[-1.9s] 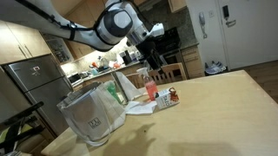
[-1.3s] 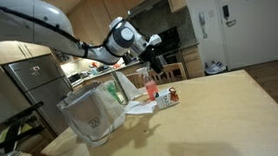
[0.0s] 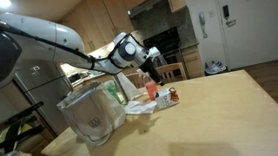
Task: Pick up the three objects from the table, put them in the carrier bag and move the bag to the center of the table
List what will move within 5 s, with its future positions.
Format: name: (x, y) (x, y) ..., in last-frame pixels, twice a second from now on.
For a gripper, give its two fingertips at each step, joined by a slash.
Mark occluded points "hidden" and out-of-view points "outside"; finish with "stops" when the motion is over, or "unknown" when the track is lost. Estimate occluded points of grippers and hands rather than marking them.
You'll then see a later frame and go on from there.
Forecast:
white Tazo tea carton: (167, 98) (167, 98) (167, 98) (167, 98) (167, 97) (166, 94) (158, 81) (158, 73) (165, 73) (155, 76) (151, 76)
gripper: (160, 78)/(164, 84) (158, 86)/(162, 91) (161, 90)/(165, 95) (162, 91)/(166, 96) (162, 95)/(168, 99) (162, 90)/(165, 92) (153, 79)/(156, 79) (153, 70)/(155, 70) (162, 73)/(164, 72) (149, 75)/(152, 75) (147, 73)/(149, 73)

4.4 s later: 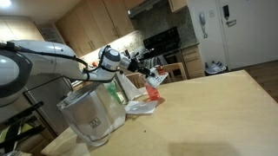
white Tazo tea carton: (156, 77) (151, 75) (152, 76) (150, 77) (148, 77) (146, 76) (139, 75) (134, 75) (131, 78) (110, 71) (97, 64)
gripper: (152, 75)/(154, 75) (146, 73)/(148, 73) (146, 74)/(148, 74) (146, 74)/(148, 74) (144, 76)/(147, 76) (141, 74)/(144, 74) (130, 74)/(133, 74) (128, 74)/(131, 74) (125, 76)/(129, 77) (106, 71)/(110, 70) (90, 62)/(94, 61)

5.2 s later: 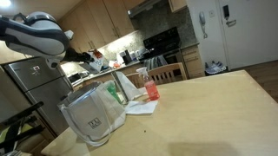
white Tazo tea carton: (93, 62) (93, 63) (91, 65) (86, 71) (81, 76) (85, 83) (87, 91) (71, 81) (66, 75) (79, 84) (85, 95)
gripper: (88, 61)/(92, 60) (89, 61)/(93, 60) (87, 65)/(91, 64) (81, 70)/(85, 69) (76, 76)/(81, 74) (79, 86)/(84, 84) (80, 91)/(85, 90) (65, 81)/(70, 81) (62, 73)/(67, 74) (73, 83)/(78, 83) (78, 94)/(83, 94)

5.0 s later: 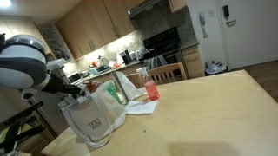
gripper: (78, 94)/(83, 94) (80, 102)/(88, 103) (77, 104)/(88, 102) (63, 94)/(75, 89) (60, 88)/(71, 83) (64, 89)/(75, 86) (76, 90)/(86, 90) (77, 93)/(87, 93) (83, 112)/(95, 112) (92, 125)/(105, 125) (94, 123)/(107, 122)

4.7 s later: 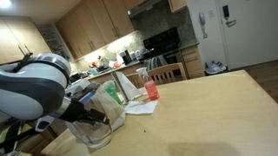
beige canvas carrier bag: (92, 114) (92, 113) (91, 110) (90, 109) (91, 110) (91, 110) (89, 110) (90, 111) (91, 112) (100, 115) (103, 116)
gripper: (94, 123)/(107, 122) (93, 118)/(105, 117) (84, 99)/(96, 93) (85, 97)/(98, 92) (94, 103)/(101, 100) (94, 101)/(95, 101) (77, 103)/(77, 102) (78, 98)/(78, 98) (85, 84)/(86, 83) (93, 79)/(93, 78) (94, 78)/(94, 78)

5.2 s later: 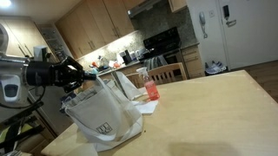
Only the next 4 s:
beige canvas carrier bag: (103, 116) (113, 121) (116, 124) stops
gripper: (95, 79)/(95, 78) (110, 81)/(111, 80) (121, 94)/(122, 93) (114, 80)/(115, 77) (109, 82)/(110, 65) (106, 85)/(106, 59) (105, 102)/(109, 76) (108, 133)/(116, 106) (108, 133)/(117, 106)

